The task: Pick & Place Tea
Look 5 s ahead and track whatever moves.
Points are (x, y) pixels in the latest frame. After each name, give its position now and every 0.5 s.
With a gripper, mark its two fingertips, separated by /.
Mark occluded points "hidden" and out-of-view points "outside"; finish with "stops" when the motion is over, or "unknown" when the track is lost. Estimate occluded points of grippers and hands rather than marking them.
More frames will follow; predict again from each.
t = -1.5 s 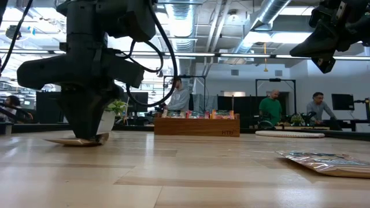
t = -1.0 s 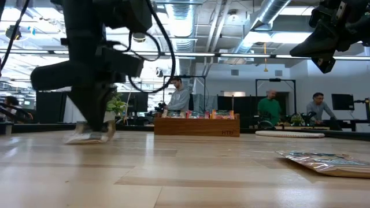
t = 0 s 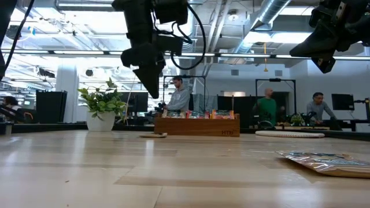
tan tea packet: (153, 135) (153, 135) (153, 135) (153, 135) (152, 134) (163, 119) (176, 99) (175, 107) (171, 117) stops
robot's left gripper: (156, 98)/(156, 98) (155, 101)/(155, 101) (158, 108)/(158, 107) (151, 126)/(150, 126) (146, 137)/(146, 137) (149, 117)/(149, 117) (172, 92)/(172, 92) (171, 101)/(171, 101) (165, 110)/(165, 110) stops

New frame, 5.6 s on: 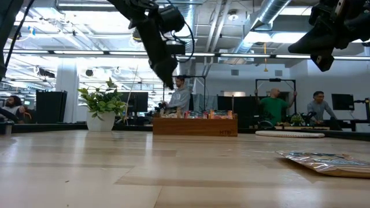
robot's left gripper: (169, 88)/(171, 90) (175, 94)/(177, 96) (177, 102)/(179, 103) (177, 101)/(180, 103) (175, 95)/(178, 98) (157, 60)/(160, 56) (119, 74)/(123, 68) (95, 82)/(100, 74) (98, 82)/(102, 75) stops
robot's right gripper: (289, 52)/(289, 52) (288, 51)/(288, 51) (288, 52)/(288, 52) (288, 52)/(288, 52) (288, 53)/(288, 53) (288, 52)/(288, 52) (290, 17)/(290, 17) (306, 46)/(306, 46) (262, 63)/(262, 63) (279, 62)/(279, 62) (292, 52)/(290, 59)

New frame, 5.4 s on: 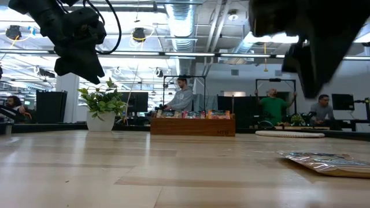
tan tea packet: (331, 164) (332, 164) (328, 163) (298, 150) (245, 127) (204, 93) (163, 58) (157, 54) (159, 57) (157, 55) (155, 54)
robot's left gripper: (100, 82)/(103, 76) (99, 82)/(103, 77) (99, 83)/(102, 77) (100, 82)/(102, 77) (101, 75)/(103, 66) (124, 50)/(124, 38) (139, 32)/(139, 18) (151, 35)/(152, 21) (158, 38)/(159, 25) (156, 40)/(157, 29) (154, 39)/(155, 26)
robot's right gripper: (319, 84)/(309, 98) (326, 146)/(317, 150) (318, 162)/(314, 162) (298, 159)/(298, 159) (252, 113)/(252, 113) (187, 60)/(187, 60) (172, 48)/(172, 48) (167, 43)/(167, 43) stops

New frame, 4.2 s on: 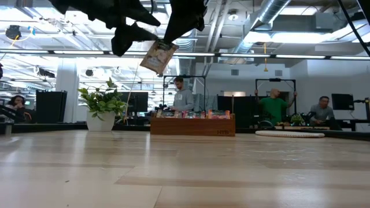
tan tea packet: (159, 56) (156, 55) (154, 52) (153, 47) (153, 45) (152, 43) (158, 61) (165, 78) (170, 95) (169, 107) (169, 112)
robot's left gripper: (159, 36)/(160, 24) (155, 40)/(156, 28) (154, 41)/(155, 29) (157, 37)/(158, 24) (158, 35)/(158, 26) (159, 32)/(159, 32) (160, 40)/(160, 40) (175, 62)/(175, 62) (170, 87)/(170, 87) (170, 99)/(170, 99) (169, 100)/(169, 100)
robot's right gripper: (168, 43)/(168, 43) (167, 42)/(167, 42) (165, 37)/(165, 37) (165, 36)/(165, 36) (164, 34)/(164, 34) (164, 35)/(164, 35) (211, 52)/(211, 54) (262, 50)/(260, 52) (274, 23)/(274, 29) (267, 30)/(268, 35) (266, 30)/(268, 35)

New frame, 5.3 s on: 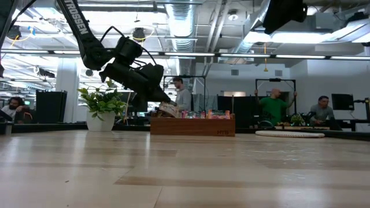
tan tea packet: (169, 112) (169, 119) stops
robot's left gripper: (169, 100)/(170, 100) (168, 101)/(171, 99) (175, 96)/(178, 94) (169, 102)/(171, 102) (165, 106)/(168, 106) (163, 109)/(165, 109) (167, 90)/(170, 90) (152, 68)/(155, 66) (122, 58)/(124, 54) (93, 30)/(93, 23) (101, 55)/(102, 48)
robot's right gripper: (266, 30)/(267, 35) (265, 29)/(266, 35) (265, 29)/(266, 34) (264, 28)/(265, 34) (263, 27)/(264, 33) (261, 26)/(263, 32) (261, 26)/(263, 32) (282, 48)/(282, 50) (270, 13)/(268, 20) (289, 9)/(286, 18) (298, 16)/(294, 25)

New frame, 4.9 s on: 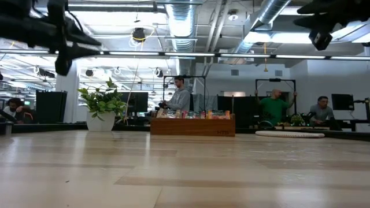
robot's left gripper: (100, 49)/(101, 42) (100, 68)/(101, 61) (92, 42)/(87, 35) (99, 58)/(94, 51) (97, 61)/(93, 55) (99, 63)/(95, 58) stops
robot's right gripper: (295, 16)/(292, 25) (304, 24)/(299, 33) (310, 23)/(302, 33) (317, 17)/(309, 27) (321, 42)/(313, 51) stops

